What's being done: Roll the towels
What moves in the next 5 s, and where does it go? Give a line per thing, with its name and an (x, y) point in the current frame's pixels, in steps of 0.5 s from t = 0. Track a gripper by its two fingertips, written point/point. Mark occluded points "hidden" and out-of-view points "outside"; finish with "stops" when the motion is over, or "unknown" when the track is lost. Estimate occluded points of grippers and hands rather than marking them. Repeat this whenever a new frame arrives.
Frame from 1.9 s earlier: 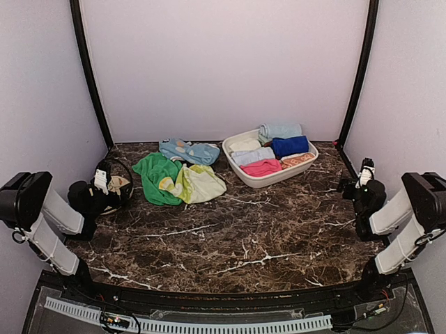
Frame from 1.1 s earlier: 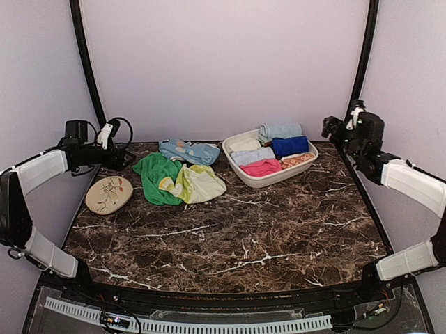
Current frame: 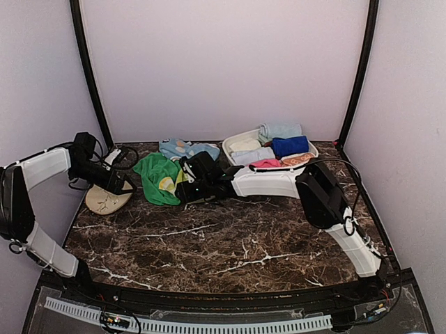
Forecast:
lime and white crocodile towel: (195, 184) (194, 184) (188, 178) (179, 188) (184, 208) (195, 219) (205, 229) (205, 229) (205, 228) (208, 225) (207, 169)
robot's left gripper: (123, 184)/(136, 189) (122, 183)/(135, 189) (122, 183)/(135, 189) (126, 176)/(136, 182) (140, 179)/(149, 189) (144, 209)/(148, 224) (148, 227)/(148, 244) (150, 235)/(150, 236) (146, 226)/(146, 227) (147, 218)/(147, 218) (151, 129)/(151, 129)
robot's right gripper: (176, 195)/(189, 191) (179, 193)/(181, 193) (179, 168)/(179, 168) (173, 136)/(173, 136) (215, 202)/(215, 202) (245, 204)/(248, 204) (268, 187)/(281, 186) (233, 207)/(250, 202) (206, 226)/(218, 221) (226, 212)/(226, 212) (254, 133)/(254, 133)

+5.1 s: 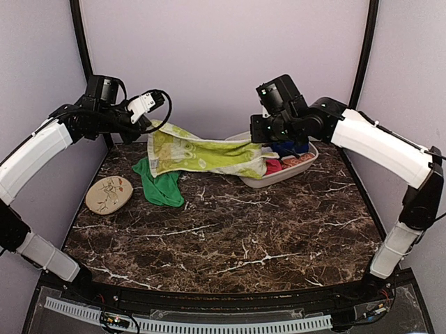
lime and white crocodile towel: (206, 153) (214, 158) (221, 162) (227, 189) (222, 230) (217, 241) (218, 240) (220, 239) stops
robot's left gripper: (149, 123)/(149, 124) (151, 160)/(151, 161) (148, 142)/(149, 143) (155, 154)/(156, 155) (135, 221)/(135, 236) (149, 203)/(150, 218) (151, 218)/(152, 234) (147, 227)/(146, 244) (164, 186)/(167, 200) (172, 184)/(175, 195) (171, 196)/(172, 205)
robot's right gripper: (258, 130)/(258, 130) (262, 200)/(262, 200) (267, 166)/(267, 166) (278, 176)/(278, 176) (276, 253)/(294, 250) (286, 230)/(301, 230) (283, 241)/(287, 241) (291, 222)/(293, 221) (297, 203)/(305, 202) (287, 210)/(298, 209) (285, 213)/(297, 211)

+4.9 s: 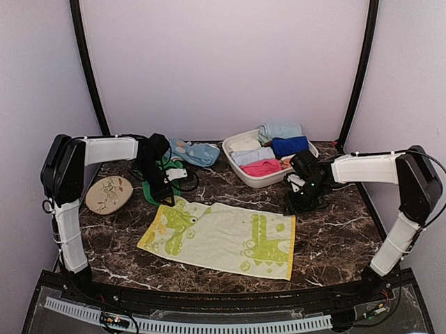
lime and white crocodile towel: (222, 238) (222, 238) (222, 238) (221, 237) (221, 235) (221, 235) (221, 235) (220, 234) (217, 231) (214, 224) (212, 227)
robot's left gripper: (171, 195)/(173, 205) (172, 195)/(173, 199) (171, 194)/(172, 201) (171, 200)/(171, 201) (168, 190)/(168, 190) (168, 195)/(172, 205) (170, 197)/(174, 203) (171, 200)/(171, 200) (157, 195)/(158, 196) (153, 188)/(153, 189) (147, 201)/(147, 202)
robot's right gripper: (284, 213)/(297, 211) (286, 213)/(298, 211) (286, 219)/(294, 218) (291, 219)/(291, 219) (292, 208)/(292, 208) (292, 210)/(292, 210) (293, 210)/(293, 210) (294, 210)/(294, 210) (291, 204)/(291, 204) (284, 193)/(284, 193) (284, 210)/(284, 210)

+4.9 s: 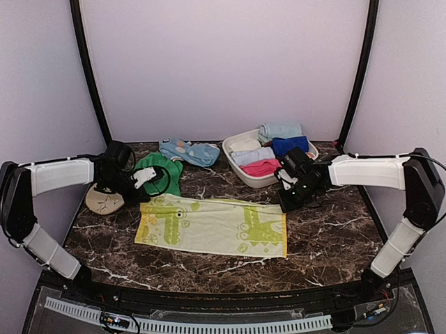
lime and white crocodile towel: (213, 226) (212, 235) (213, 240) stops
robot's left gripper: (148, 199)/(148, 199) (145, 213)/(145, 214) (140, 223)/(143, 231) (137, 227)/(139, 237) (141, 227)/(142, 244) (144, 240)/(144, 247) (143, 244)/(142, 257) (145, 245)/(143, 257) (144, 249)/(144, 250) (148, 239)/(148, 239) (148, 237)/(148, 237)
robot's right gripper: (283, 207)/(283, 207) (290, 229)/(290, 229) (289, 248)/(295, 246) (288, 248)/(302, 245) (284, 254)/(299, 248) (283, 252)/(294, 247) (283, 254)/(294, 249) (282, 258)/(293, 252) (283, 254)/(288, 252) (280, 258)/(292, 250) (284, 254)/(285, 253)

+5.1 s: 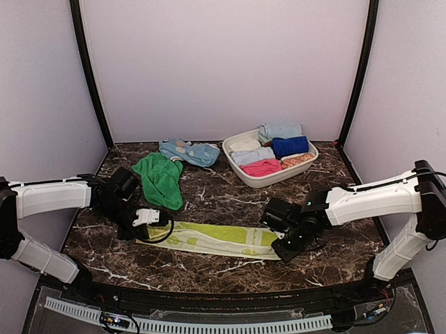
lime and white crocodile towel: (211, 240) (205, 234) (210, 228) (212, 226) (213, 235) (213, 237) stops
robot's left gripper: (147, 236)/(147, 237) (151, 199)/(151, 200) (149, 185)/(149, 186) (148, 188)/(148, 188) (144, 212)/(144, 213) (142, 220)/(142, 221) (140, 234)/(140, 234) (138, 240)/(138, 244) (135, 229)/(134, 245) (146, 223)/(147, 234) (144, 229)/(145, 242)
robot's right gripper: (284, 252)/(284, 252) (285, 233)/(285, 233) (286, 213)/(286, 213) (286, 214)/(286, 214) (288, 234)/(288, 234) (288, 245)/(288, 245) (287, 250)/(287, 250) (285, 253)/(288, 251) (283, 257)/(293, 249) (280, 235)/(296, 231) (280, 240)/(295, 236)

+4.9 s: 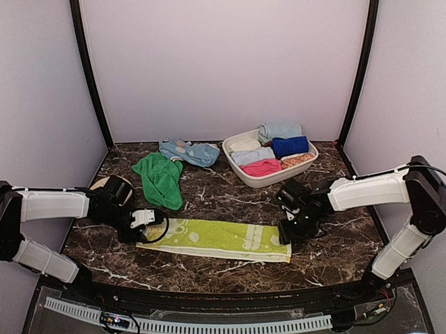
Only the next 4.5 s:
lime and white crocodile towel: (214, 239) (214, 240) (230, 239) (234, 236) (238, 234) (231, 234) (227, 235) stops
robot's left gripper: (144, 228)/(145, 240) (142, 228)/(143, 241) (141, 220)/(143, 234) (141, 221)/(142, 235) (138, 218)/(140, 232) (138, 218)/(140, 232) (138, 218)/(140, 232) (138, 218)/(140, 232) (140, 219)/(141, 233) (148, 217)/(150, 231)
robot's right gripper: (281, 240)/(296, 237) (278, 235)/(282, 234) (297, 230)/(298, 230) (305, 205)/(305, 205) (250, 220)/(251, 220) (221, 222)/(221, 222) (207, 229)/(207, 229) (193, 227)/(202, 228) (189, 227)/(199, 230) (206, 215)/(209, 217)

